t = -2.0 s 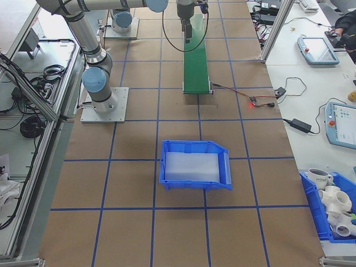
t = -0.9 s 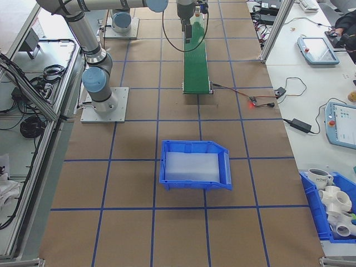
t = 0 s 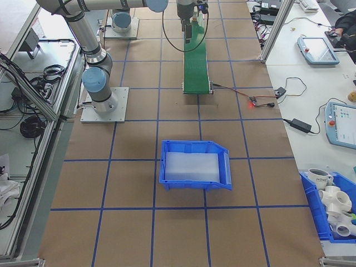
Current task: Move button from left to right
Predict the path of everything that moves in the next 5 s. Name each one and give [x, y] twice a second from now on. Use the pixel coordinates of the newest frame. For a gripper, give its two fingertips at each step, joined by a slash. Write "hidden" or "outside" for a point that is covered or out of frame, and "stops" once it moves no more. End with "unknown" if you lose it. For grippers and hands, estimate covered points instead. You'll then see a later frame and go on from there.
small white and orange button: [194, 18] [194, 20] [194, 21] [194, 26] [195, 32] [195, 37] [195, 44] [196, 50] [196, 57] [196, 63] [197, 69]
left gripper: [187, 38]/[188, 43] [187, 38]/[188, 43] [187, 38]/[188, 43] [188, 39]/[188, 44] [188, 40]/[189, 45] [189, 41]/[190, 47] [188, 48]/[194, 54] [188, 55]/[199, 61] [188, 62]/[202, 67] [189, 66]/[204, 70] [189, 71]/[205, 74]

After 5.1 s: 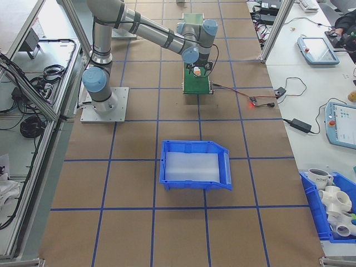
small white and orange button: [197, 71] [199, 75] [200, 79] [201, 92] [202, 108] [201, 125] [188, 142] [179, 157] [187, 165] [192, 169] [194, 171]
left gripper: [190, 73]/[205, 75] [193, 74]/[205, 76] [197, 76]/[204, 77] [198, 89]/[205, 90] [198, 105]/[205, 105] [197, 121]/[205, 121] [185, 139]/[192, 139] [175, 155]/[182, 155] [183, 162]/[190, 161] [184, 158]/[194, 156] [181, 148]/[196, 146]

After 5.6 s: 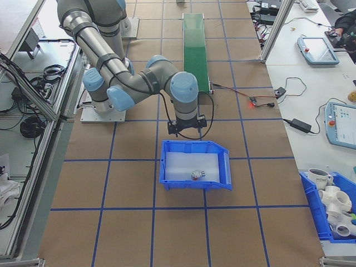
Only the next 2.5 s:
left gripper: [177, 136]/[199, 132] [180, 97]/[200, 98] [184, 58]/[201, 63] [185, 43]/[196, 49] [186, 35]/[189, 40] [186, 31]/[187, 37]

